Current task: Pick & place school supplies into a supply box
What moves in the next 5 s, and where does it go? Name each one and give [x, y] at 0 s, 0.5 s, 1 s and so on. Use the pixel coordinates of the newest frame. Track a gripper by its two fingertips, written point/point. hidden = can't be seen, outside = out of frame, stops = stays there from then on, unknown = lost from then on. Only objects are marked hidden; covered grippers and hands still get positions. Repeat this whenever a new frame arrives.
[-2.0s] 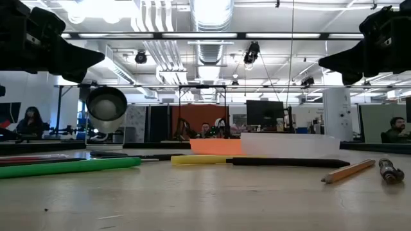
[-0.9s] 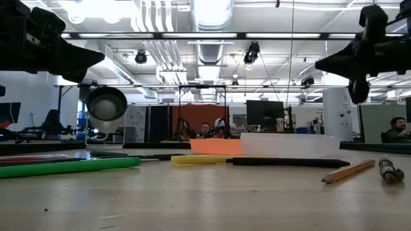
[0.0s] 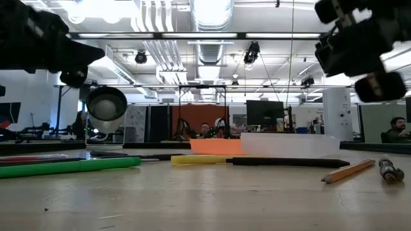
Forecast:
robot's left gripper: [104, 58]/[104, 58] [106, 67]/[106, 67] [111, 19]/[111, 19] [153, 15]/[153, 15] [196, 23]/[196, 23] [290, 20]/[290, 20] [337, 67]/[337, 67] [363, 78]/[363, 78] [315, 134]/[315, 134] [336, 155]/[336, 155] [339, 154]/[339, 154]
robot's right gripper: [328, 76]/[328, 76] [364, 92]/[364, 93] [395, 121]/[395, 121] [388, 116]/[388, 117] [385, 120]/[385, 120] outside outside [407, 125]/[407, 125] [401, 124]/[401, 125] [385, 125]/[385, 125] [401, 145]/[374, 141]

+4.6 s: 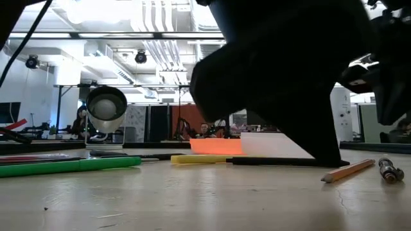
orange wooden pencil: [350, 171] [350, 171] [357, 163] [361, 159] [360, 160] [356, 158] [356, 158] [362, 158] [362, 158] [336, 140] [293, 102]
robot's left gripper: [336, 154]/[336, 154] [342, 152]/[342, 152] [324, 182]/[324, 182] [325, 179]/[325, 179] [328, 176]/[328, 176] [330, 180]/[330, 180] [330, 179]/[330, 179] [330, 177]/[330, 177] [330, 177]/[330, 177] [315, 117]/[315, 117] [267, 41]/[267, 41]
robot's right gripper: [385, 124]/[384, 124] [397, 148]/[366, 142] [382, 147]/[352, 139] [384, 148]/[354, 140] [399, 152]/[367, 144] outside/[376, 146] [400, 147]/[370, 143] [402, 166]/[380, 161] [394, 159]/[383, 157] [384, 149]/[384, 149] [337, 106]/[337, 106]

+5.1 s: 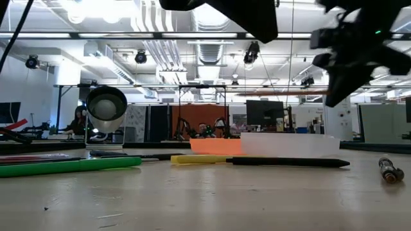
orange wooden pencil: [284, 94] [304, 122] [306, 129] hidden hidden hidden hidden hidden hidden hidden hidden
robot's left gripper: [270, 34]/[270, 34] [265, 12]/[265, 12] [245, 24]/[245, 24] [230, 24]/[231, 24] [185, 51]/[186, 51] [93, 108]/[95, 114] [55, 130]/[57, 130] [10, 137]/outside [23, 136]/[12, 137] [1, 153]/outside [6, 175]/outside
robot's right gripper: [328, 107]/[328, 107] [335, 121]/[334, 121] [332, 131]/[332, 131] [322, 114]/[311, 108] [331, 82]/[328, 86] [349, 80]/[341, 86] [351, 74]/[342, 83] [351, 84]/[343, 92] [344, 104]/[336, 109] [330, 98]/[322, 103] [326, 97]/[320, 102]

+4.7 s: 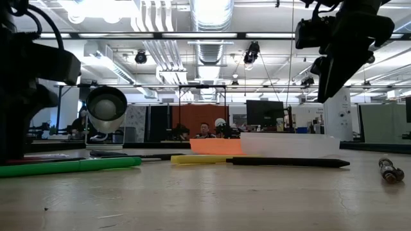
red and black scissors: [69, 160] [69, 160] [79, 139] [98, 106] [208, 65] [273, 98] [287, 125] [290, 138] [289, 146] [288, 150] [288, 151]
green highlighter: [69, 167] [69, 167] [75, 169] [81, 172] stops
slim black pen: [41, 163] [41, 163] [44, 166] [48, 168] stops
robot's left gripper: [2, 163]/outside [5, 185]/outside [19, 188]/[14, 193] [66, 110]/[66, 109] [208, 58]/[213, 55] [278, 101]/[284, 100] [296, 127]/[303, 125] [288, 138]/[298, 136] [286, 137]/[297, 135] [278, 72]/[288, 69] [154, 84]/[163, 84]
robot's right gripper: [328, 97]/[321, 102] [325, 98]/[320, 102] [321, 94]/[317, 99] [309, 56]/[310, 64] [319, 27]/[320, 41] [331, 7]/[330, 24] [334, 15]/[332, 31] [336, 21]/[335, 36] [337, 26]/[336, 41] [338, 30]/[336, 44] [336, 38]/[336, 51]

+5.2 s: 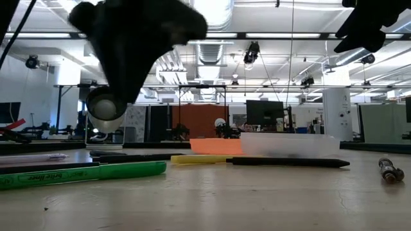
pale pink pen: [34, 158] [34, 158] [34, 158] [34, 158] [34, 158] [32, 158] [92, 124] [168, 82] [269, 92] hidden hidden
robot's left gripper: [114, 97]/[122, 99] [41, 104]/[51, 104] [29, 138]/[36, 139] [25, 154]/[31, 155] [21, 167]/[27, 168] [22, 170]/[23, 170] [59, 155]/[60, 155] [179, 79]/[180, 78] [278, 84]/[279, 83] [294, 120]/[297, 118] [276, 113]/[287, 108]
robot's right gripper: [336, 40]/[335, 53] [337, 40]/[336, 53] [333, 52]/[333, 63] [331, 62]/[332, 72] [329, 59]/[331, 70] [329, 59]/[331, 70] [326, 57]/[329, 69] [321, 43]/[323, 58] [325, 21]/[328, 38] [332, 25]/[335, 42] [335, 34]/[337, 50]

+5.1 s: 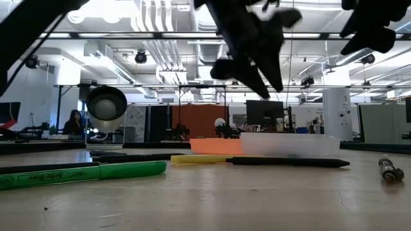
dark pen with metallic tip: [389, 171] [389, 171] [389, 171] [389, 171] [384, 170] [354, 142] [313, 76] hidden hidden hidden hidden
robot's left gripper: [268, 98]/[279, 92] [260, 62]/[276, 52] [253, 32]/[276, 15] [248, 5]/outside [247, 3]/outside [247, 5]/outside [247, 15]/outside [247, 19]/[268, 4] [213, 24]/[230, 15] [132, 85]/[142, 89] [93, 118]/[85, 121]
robot's right gripper: [341, 39]/[342, 54] [406, 64]/[380, 78] outside/[394, 122] outside/[375, 154] outside/[392, 178] [376, 141]/[375, 141] [319, 96]/[318, 96] [302, 127]/[298, 124] [305, 102]/[297, 97] [336, 88]/[333, 88] [347, 91]/[342, 92]

